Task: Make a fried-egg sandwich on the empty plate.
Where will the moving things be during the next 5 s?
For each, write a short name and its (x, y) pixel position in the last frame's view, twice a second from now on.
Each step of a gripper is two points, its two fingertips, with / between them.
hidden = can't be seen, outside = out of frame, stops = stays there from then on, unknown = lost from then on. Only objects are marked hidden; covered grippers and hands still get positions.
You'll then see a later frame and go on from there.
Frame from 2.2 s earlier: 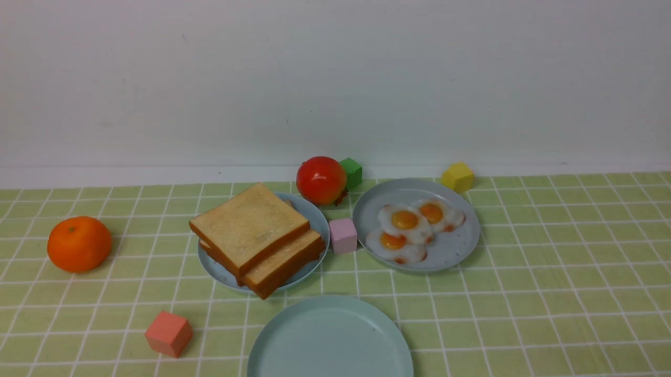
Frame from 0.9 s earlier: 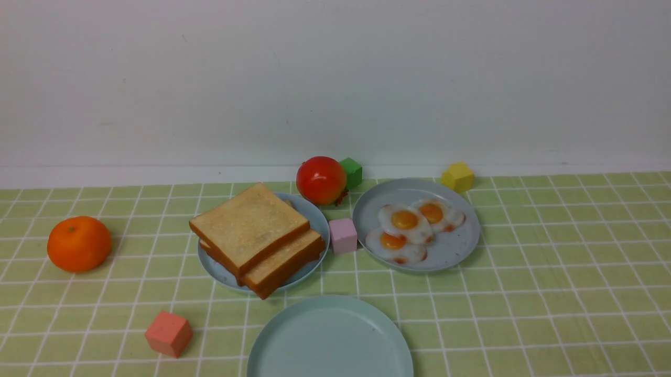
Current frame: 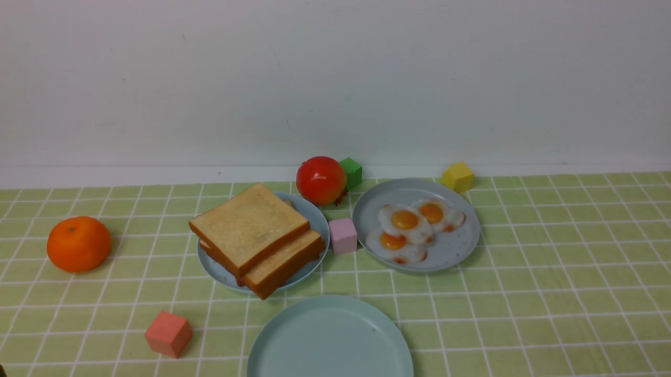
slice of toast: (250, 227) (250, 227) (250, 227) (250, 227) (250, 227) (252, 227) (283, 257) (321, 294) (360, 331) (347, 355) (334, 358)
robot's left gripper: outside/(11, 333) outside outside outside (194, 210)/(210, 196) (208, 192)/(222, 178) (214, 190)/(222, 183) (217, 170)/(217, 169) (312, 252)/(313, 252) (308, 296)/(309, 296) (297, 287)/(307, 286)
robot's right gripper: outside outside outside outside (608, 206)/(629, 208) (595, 207)/(613, 208) (594, 207)/(613, 208) (594, 207)/(613, 207) (592, 223)/(611, 223) (586, 215)/(603, 217) (501, 213)/(524, 217)

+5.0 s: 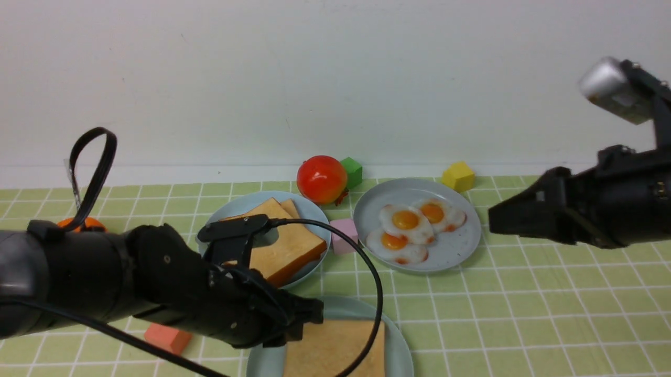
slice of toast: (268, 243) (268, 243) (268, 243) (268, 243) (268, 243) (268, 243) (268, 243) (268, 243) (309, 287) (350, 330) (337, 343)
fried egg: (405, 223) (405, 223) (402, 223) (400, 223) (397, 223) (378, 269) (360, 315) (341, 361) hidden hidden hidden
robot's left gripper: (297, 287)/(307, 286) (272, 234)/(309, 241) (274, 227)/(298, 232) (271, 228)/(293, 234) (235, 229)/(258, 234) (169, 232)/(192, 225) (217, 225)/(240, 205) (231, 222)/(246, 206) (244, 215)/(245, 215) (306, 277)/(307, 277) (292, 298)/(292, 298)
robot's right gripper: (501, 213)/(524, 217) (442, 200)/(468, 224) (427, 190)/(442, 214) (428, 203)/(435, 215) (426, 192)/(428, 195) (354, 290)/(357, 291) (349, 310)/(367, 311) (387, 298)/(415, 293) (492, 231)/(504, 224) (646, 311)/(660, 297) outside/(652, 371)

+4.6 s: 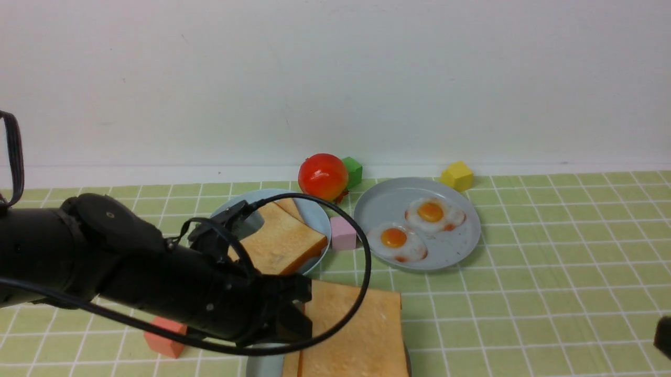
slice of toast: (352, 336) (334, 344) (323, 348) stops
robot's left gripper: (310, 287)/(310, 287) (288, 301)/(288, 301) (259, 292)/(289, 284) (95, 257)/(121, 253) outside outside outside outside stops
robot's right gripper: (649, 334)/(663, 320) outside/(651, 372) outside/(652, 371) outside/(651, 371) outside/(652, 371) outside/(652, 371) outside/(652, 371) outside/(652, 370) outside/(653, 369) outside/(652, 373) outside

